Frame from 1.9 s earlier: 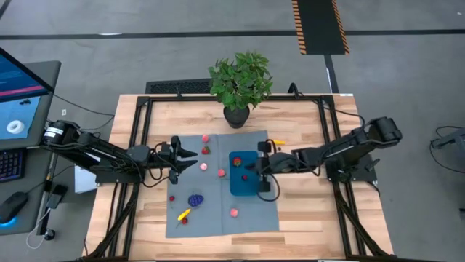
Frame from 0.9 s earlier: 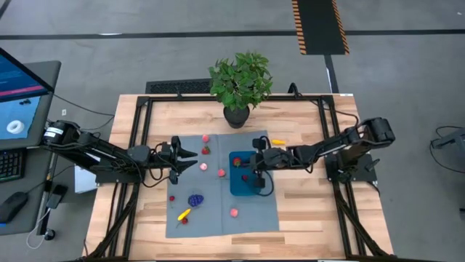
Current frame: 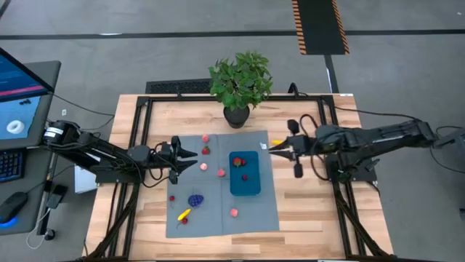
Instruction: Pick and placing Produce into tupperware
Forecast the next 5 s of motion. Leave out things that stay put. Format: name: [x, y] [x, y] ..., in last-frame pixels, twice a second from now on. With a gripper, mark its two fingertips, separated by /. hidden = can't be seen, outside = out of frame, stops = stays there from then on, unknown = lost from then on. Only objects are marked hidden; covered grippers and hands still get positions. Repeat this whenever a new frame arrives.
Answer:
robot's left gripper: [198, 155]/[198, 161] [198, 155]/[198, 161] [198, 155]/[198, 161] [198, 153]/[198, 159] [197, 151]/[197, 157] [197, 151]/[197, 157] [197, 152]/[198, 158] [201, 160]/[201, 165] [204, 173]/[204, 181] [198, 180]/[200, 191] [197, 186]/[201, 198]
robot's right gripper: [270, 152]/[270, 149] [285, 162]/[285, 159] [290, 173]/[289, 170] [287, 166]/[286, 164] [286, 147]/[286, 144] [287, 138]/[287, 136] [286, 138]/[286, 136] [285, 146]/[285, 144] stops

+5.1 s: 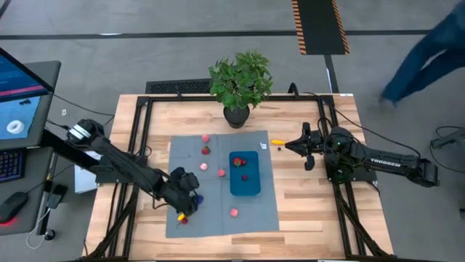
purple grape bunch: [195, 200] hidden hidden hidden hidden [201, 187] [180, 160] [162, 137] [155, 130] [172, 164] [176, 159]
robot's left gripper: [196, 188]/[200, 200] [193, 194]/[198, 206] [193, 193]/[197, 205] [194, 195]/[197, 207] [196, 196]/[198, 204] [199, 181]/[202, 191] [176, 152]/[181, 163] [160, 131]/[167, 140] [159, 130]/[162, 133] [176, 164]/[176, 172] [177, 149]/[182, 160]

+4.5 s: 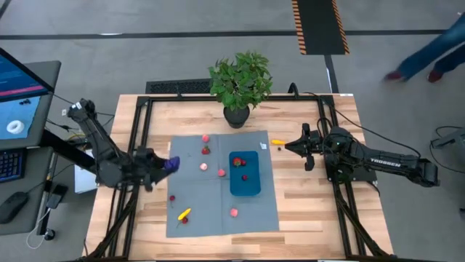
purple grape bunch: [172, 164] [176, 159] [181, 154] [191, 156] [209, 158] [228, 161] [239, 171] [240, 182] [241, 186] stops
robot's left gripper: [176, 164]/[176, 172] [177, 149]/[182, 160] [180, 144]/[185, 152] [193, 154]/[198, 164] [212, 155]/[215, 164] [232, 159]/[235, 168] [240, 166]/[242, 175] [237, 162]/[241, 176] [241, 173]/[241, 190] [206, 165]/[203, 183] [196, 163]/[193, 181]

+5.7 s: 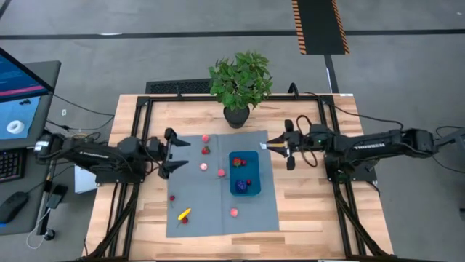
robot's right gripper: [267, 147]/[267, 142] [266, 143]/[266, 138] [272, 141]/[274, 138] [278, 145]/[281, 142] [278, 150]/[282, 146] [276, 151]/[280, 147] [277, 151]/[280, 148] [276, 154]/[278, 152] [265, 158]/[266, 155] [272, 162]/[272, 159] [288, 173]/[287, 170]

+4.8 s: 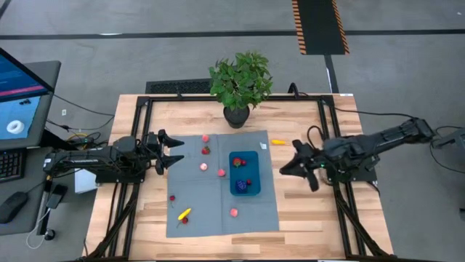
small dark blueberry: [280, 171] [295, 172] [310, 183] [302, 170] [296, 157] [293, 148] [293, 143] [293, 142] [302, 158] [282, 153] [268, 160]
robot's right gripper: [282, 173]/[281, 170] [296, 171]/[295, 169] [320, 191]/[317, 189] [303, 172]/[301, 169] [296, 159]/[295, 156] [293, 150]/[293, 147] [294, 133]/[295, 130] [292, 144]/[292, 141] [302, 160]/[300, 157] [281, 157]/[281, 153] [265, 145]/[266, 142]

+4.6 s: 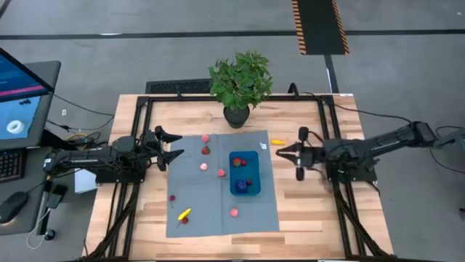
small dark blueberry: [278, 152] [266, 162] [254, 172] [247, 178] hidden hidden hidden hidden hidden hidden hidden
robot's right gripper: [277, 153]/[277, 150] [261, 151]/[261, 147] [250, 171]/[251, 168] [243, 181]/[244, 174] [241, 168]/[242, 158] [256, 158]/[257, 147] [261, 159]/[262, 150] [276, 150]/[277, 143] stops

